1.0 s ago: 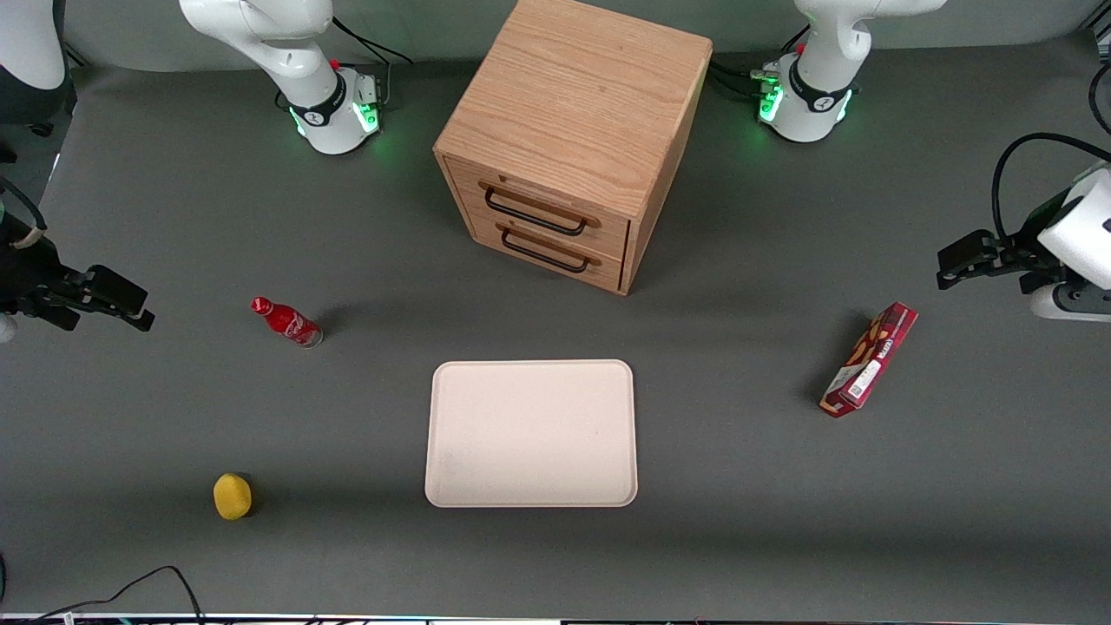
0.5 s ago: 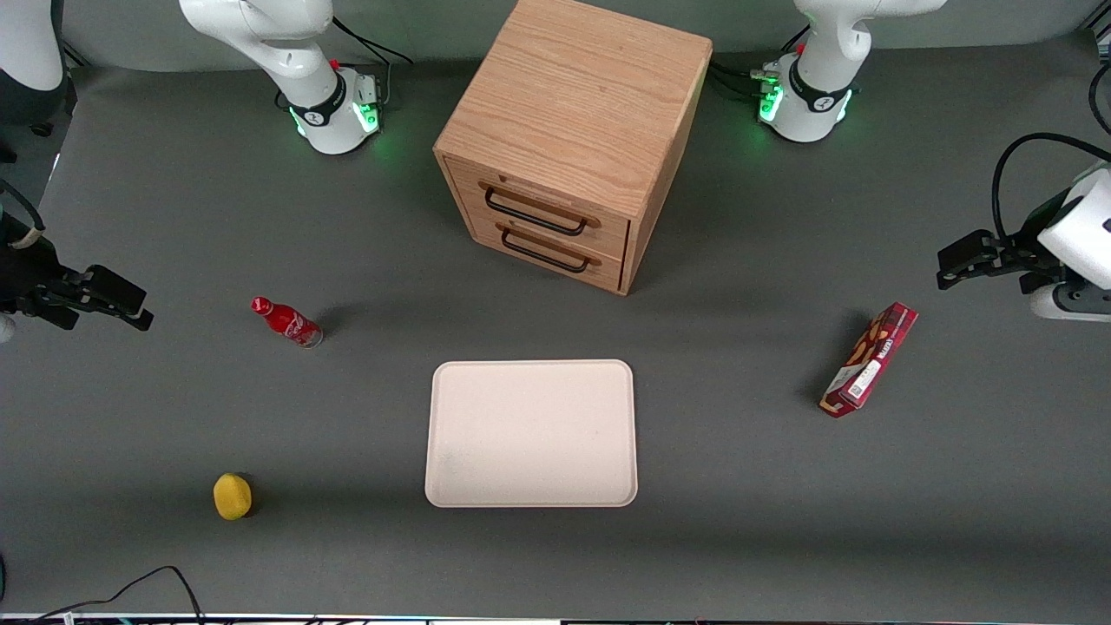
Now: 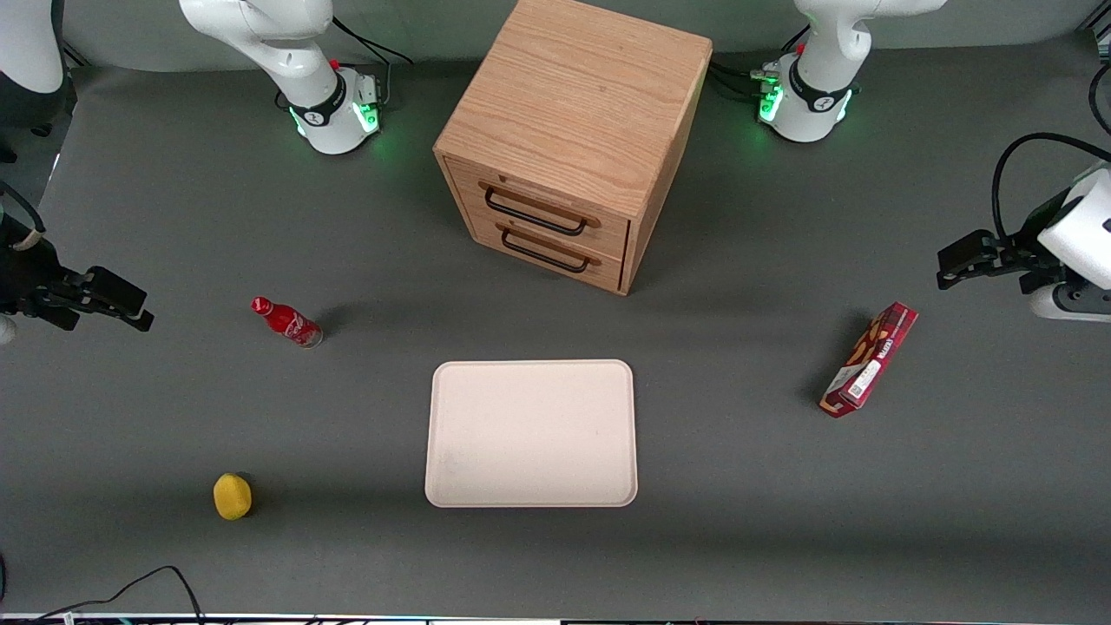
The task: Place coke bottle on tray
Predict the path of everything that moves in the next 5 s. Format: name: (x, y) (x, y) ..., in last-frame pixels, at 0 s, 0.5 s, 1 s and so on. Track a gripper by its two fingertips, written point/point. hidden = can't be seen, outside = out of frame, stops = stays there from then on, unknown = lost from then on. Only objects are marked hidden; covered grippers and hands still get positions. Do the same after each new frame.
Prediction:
red coke bottle: (290, 323) (290, 323) (290, 323) (290, 323) (290, 323) (290, 323) (290, 323) (290, 323) (316, 334) (367, 374) (444, 436)
gripper: (80, 324)/(148, 325) (80, 325)/(148, 326) (99, 332)/(164, 333) (185, 369)/(240, 369) (228, 352)/(279, 350) (244, 327)/(292, 325) (251, 317)/(280, 316) (249, 315)/(266, 314) (274, 320)/(290, 319) (323, 372)/(341, 372) (418, 428)/(436, 429)

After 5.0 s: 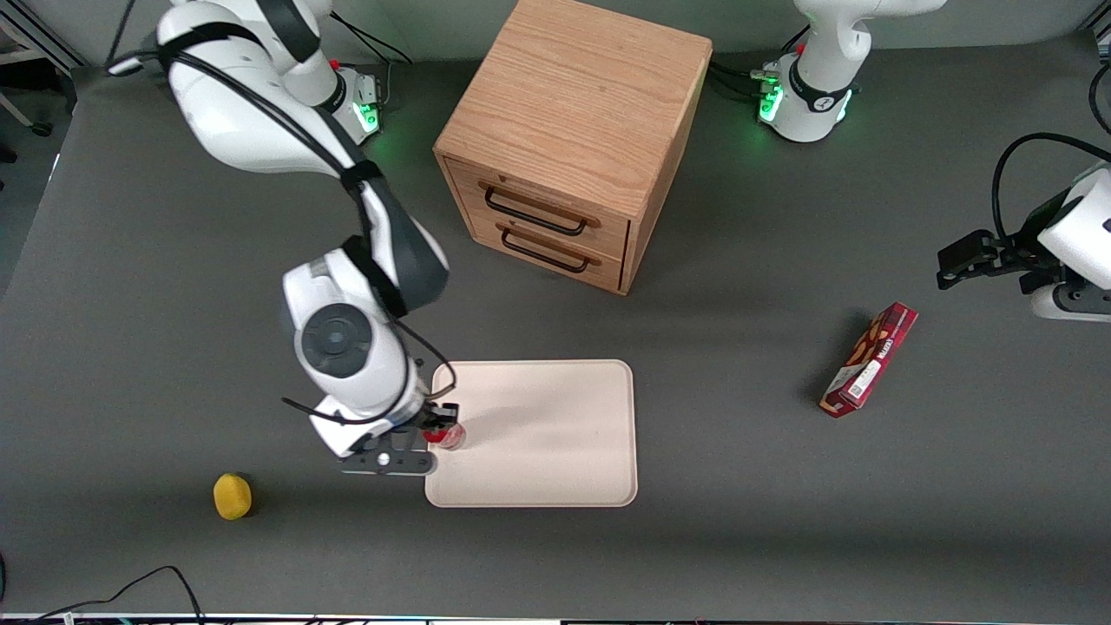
red coke bottle: (444, 434) (444, 453) stops
gripper: (413, 427)/(432, 427) (412, 446)/(431, 447) (424, 451)/(443, 452) (402, 447)/(453, 450) (300, 414)/(365, 423) (162, 383)/(223, 393) (154, 350)/(216, 359) (160, 350)/(222, 358) (147, 349)/(210, 356) (96, 333)/(163, 337) (83, 324)/(152, 327)

